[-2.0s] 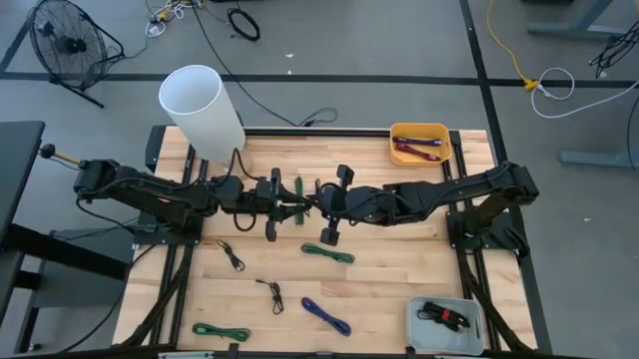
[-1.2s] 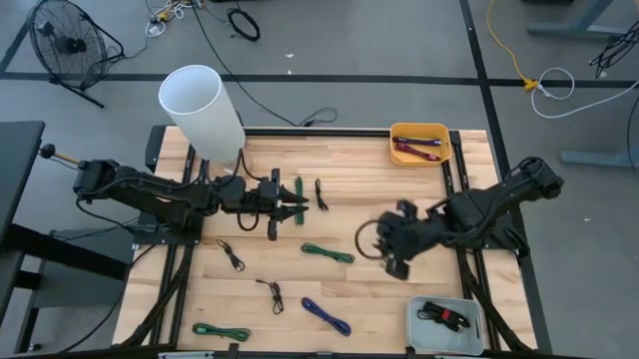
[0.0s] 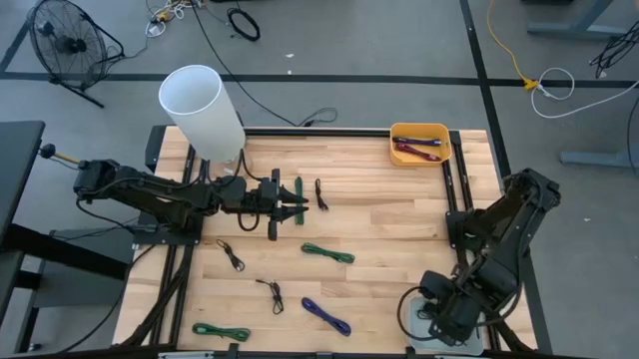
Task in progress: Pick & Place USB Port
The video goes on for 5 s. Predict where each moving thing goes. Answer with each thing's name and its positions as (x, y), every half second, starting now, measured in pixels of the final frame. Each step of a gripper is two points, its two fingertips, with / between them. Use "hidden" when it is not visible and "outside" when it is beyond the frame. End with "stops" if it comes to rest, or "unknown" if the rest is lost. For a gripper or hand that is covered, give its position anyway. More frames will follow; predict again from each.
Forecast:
green bundled cable: (299, 200) (299, 200) (299, 200) (299, 200) (299, 200) (301, 200) (304, 200) (303, 200) (304, 207) stops
robot's left gripper: (309, 201)/(309, 208) (309, 201)/(309, 208) (309, 202)/(309, 208) (293, 181)/(297, 184) (292, 191)/(296, 192) (299, 197)/(304, 198) (305, 199)/(311, 202) (303, 201)/(303, 201) (311, 205)/(311, 206) (309, 213)/(309, 214) (309, 212)/(309, 213)
robot's right gripper: (442, 314)/(443, 314) (447, 321)/(450, 315) (437, 315)/(440, 306) (430, 310)/(433, 301) (425, 305)/(428, 296) (424, 304)/(426, 295) (424, 303)/(426, 294) (420, 299)/(422, 289) (396, 276)/(399, 266) (346, 226)/(351, 216) (312, 223)/(315, 212)

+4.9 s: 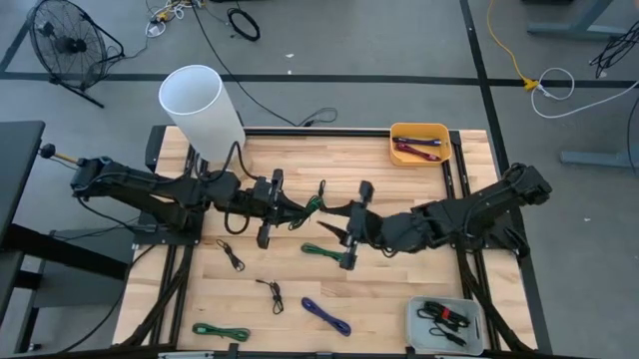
green bundled cable: (307, 211) (306, 209) (307, 211) (307, 211) (326, 200) (340, 191) hidden (416, 142) stops
robot's right gripper: (318, 222)/(321, 211) (304, 214)/(305, 209) (310, 229)/(312, 217) (307, 217)/(312, 198) (311, 202)/(311, 201) (363, 172)/(363, 172) (386, 140)/(387, 140) (418, 120)/(418, 120) (424, 128)/(424, 127) (420, 132)/(423, 126) (417, 131)/(423, 122)

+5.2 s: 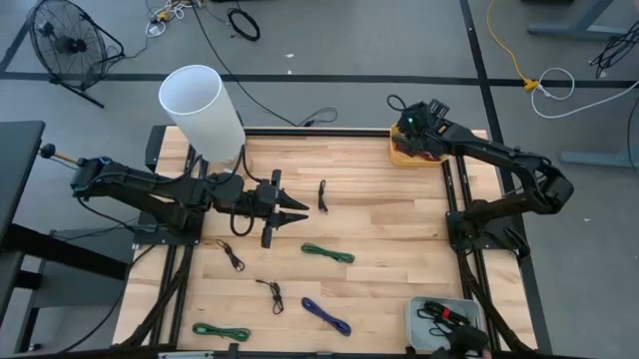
robot's left gripper: (309, 209)/(308, 216) (309, 209)/(308, 216) (309, 209)/(308, 216) (306, 190)/(308, 196) (308, 180)/(312, 183) (317, 192)/(321, 194) (318, 194)/(325, 197) (315, 200)/(317, 201) (319, 201)/(319, 201) (326, 195)/(326, 195) (320, 195)/(320, 195)
robot's right gripper: (415, 126)/(421, 117) (396, 146)/(402, 138) (370, 181)/(374, 173) (361, 204)/(363, 195) (358, 205)/(361, 196) stops

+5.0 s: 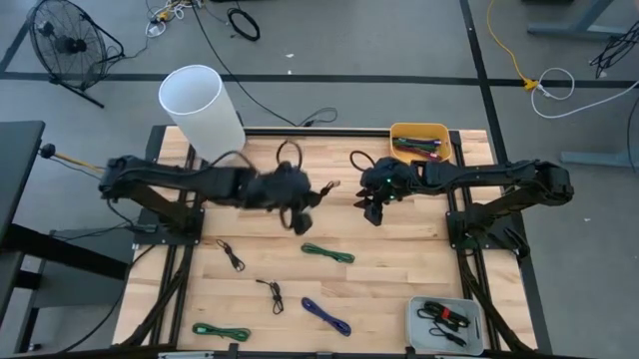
black USB cable: (323, 192) (311, 199) (314, 209) (318, 209) (317, 209) (318, 209) (329, 208) (391, 266) hidden hidden hidden
robot's left gripper: (320, 195)/(320, 195) (310, 205)/(310, 205) (318, 211)/(318, 211) stops
robot's right gripper: (354, 206)/(357, 197) (351, 210)/(353, 201) (333, 214)/(332, 203) (328, 210)/(328, 198) (318, 213)/(318, 201) (317, 202)/(317, 202) (330, 203)/(330, 203) (387, 258)/(387, 258) (431, 312)/(431, 312) (439, 311)/(439, 309) (436, 314)/(438, 306)

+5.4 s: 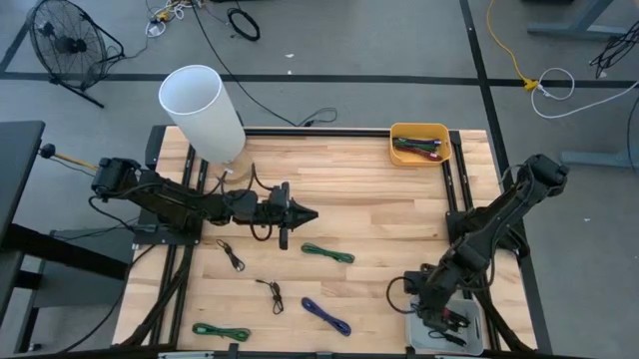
green bundled cable: (327, 253) (327, 253) (328, 252) (329, 249) (329, 246) (338, 239) (312, 219) (290, 223) (298, 218) (320, 218) (331, 218)
robot's left gripper: (319, 216)/(319, 218) (322, 244)/(322, 247) (324, 243)/(323, 255) (320, 247)/(319, 258) (319, 247)/(319, 248) (328, 240)/(328, 241) (298, 219)/(298, 220) (283, 227)/(284, 228) (296, 225)/(296, 226) (318, 223)/(318, 224) (329, 224)/(329, 225)
robot's right gripper: (420, 317)/(420, 309) (404, 305)/(404, 298) (400, 303)/(399, 296) (396, 302)/(395, 295) (394, 301)/(393, 294) (391, 298)/(390, 291) (387, 292)/(386, 285) (364, 265)/(365, 258) (333, 226)/(333, 218) (331, 222)/(332, 213) (331, 223)/(332, 211)

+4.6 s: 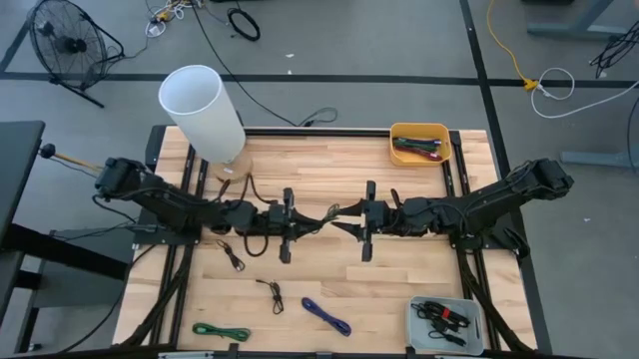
green bundled cable: (326, 218) (332, 217) (356, 199) (379, 180) (419, 151) (429, 147) (423, 147) (418, 147) stops
robot's left gripper: (323, 224)/(323, 225) (329, 224)/(329, 225) (329, 219)/(329, 226) (329, 223)/(329, 230) (328, 226)/(328, 233) (328, 225)/(328, 232) (328, 225)/(328, 232) (328, 225)/(328, 232) (329, 225)/(328, 231) (329, 226)/(328, 233) (320, 248)/(318, 254)
robot's right gripper: (331, 222)/(332, 213) (331, 221)/(332, 213) (334, 213)/(334, 213) (370, 186)/(370, 186) (418, 149)/(418, 149) (437, 134)/(437, 134) (431, 132)/(431, 132) (427, 137)/(427, 137) (431, 136)/(432, 135) (426, 137)/(433, 133) (379, 172)/(382, 165)

